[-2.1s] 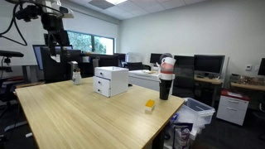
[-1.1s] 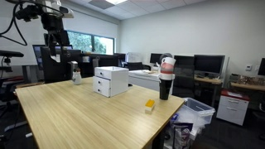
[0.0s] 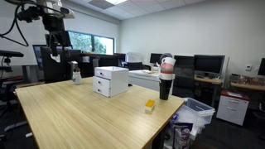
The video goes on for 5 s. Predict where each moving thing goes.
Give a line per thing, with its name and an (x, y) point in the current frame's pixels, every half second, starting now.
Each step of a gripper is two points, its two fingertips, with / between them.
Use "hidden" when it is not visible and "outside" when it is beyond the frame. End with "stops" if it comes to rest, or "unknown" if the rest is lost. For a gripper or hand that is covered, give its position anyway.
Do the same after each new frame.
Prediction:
robot gripper: (55, 57)/(69, 57) (79, 67)/(91, 66) (89, 78)/(97, 79) (82, 85)/(87, 86) (80, 84)/(85, 86) (78, 84)/(84, 85) (77, 82)/(82, 84) (77, 78)/(82, 79) (78, 77)/(83, 78) (82, 75)/(88, 76) (85, 76)/(92, 77)

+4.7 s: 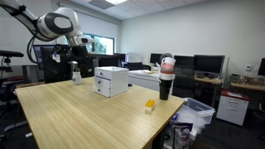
white three-drawer cabinet: (111, 81) (111, 81) (111, 81) (111, 81) (111, 81) (111, 81) (112, 81) (112, 81) (111, 81) (108, 82) (104, 82)
robot gripper: (85, 74)/(91, 75) (86, 77)/(93, 78) (89, 78)/(96, 80) (93, 78)/(100, 80) (95, 81)/(102, 83) (97, 82)/(104, 84) (99, 83)/(103, 85) (100, 84)/(102, 85) (98, 84)/(100, 85) (94, 85)/(96, 86) (89, 86)/(91, 87)

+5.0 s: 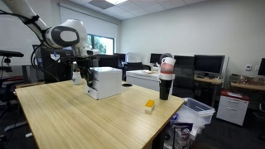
white three-drawer cabinet: (104, 82) (101, 83) (99, 83) (98, 83) (97, 84) (95, 84) stops
white drawer with black knob: (103, 83) (99, 84) (98, 84) (96, 84) (95, 84) (93, 84) (92, 84) (89, 84) (86, 84) (83, 84) (81, 84)
robot gripper: (89, 86)/(91, 87) (84, 87)/(85, 88) (81, 87)/(83, 87) (79, 86)/(80, 87) (76, 86)/(77, 87) (74, 87)/(75, 88) (73, 87)/(75, 88) (70, 88)/(71, 89) (67, 87)/(69, 88) (65, 87)/(66, 88) (62, 87)/(64, 88)

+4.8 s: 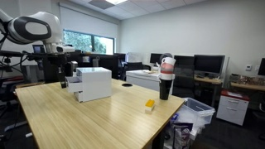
robot gripper: (63, 87)/(64, 88) (62, 87)/(63, 87) (61, 86)/(61, 87) (60, 86)/(61, 87) (60, 85)/(60, 87) (59, 83)/(59, 87) (57, 80)/(56, 84) (54, 74)/(54, 77) (56, 68)/(56, 70) (64, 69)/(65, 71) (72, 71)/(73, 72)

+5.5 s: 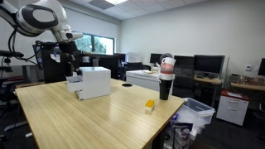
white drawer with black knob: (81, 83) (84, 83) (85, 83) (85, 83) (80, 83) (77, 84) stops
robot gripper: (78, 74)/(79, 74) (82, 74)/(84, 75) (83, 75)/(84, 76) (77, 81)/(79, 82) (71, 82)/(73, 83) (66, 82)/(67, 83) (66, 78)/(66, 80) (69, 74)/(66, 77) (69, 72)/(67, 75) (67, 73)/(70, 76) (66, 74)/(71, 76)

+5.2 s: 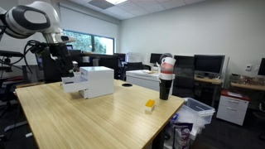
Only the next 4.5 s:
black marker: (71, 83) (71, 83) (71, 83) (71, 83) (71, 83) (71, 84) (72, 84) (71, 82) (68, 80) (65, 78)
robot gripper: (65, 75)/(72, 77) (68, 77)/(76, 77) (70, 78)/(80, 78) (70, 80)/(80, 80) (70, 82)/(79, 82) (71, 84)/(78, 83) (73, 83)/(76, 83) (74, 82)/(76, 82) (72, 80)/(75, 80) (70, 79)/(72, 79)

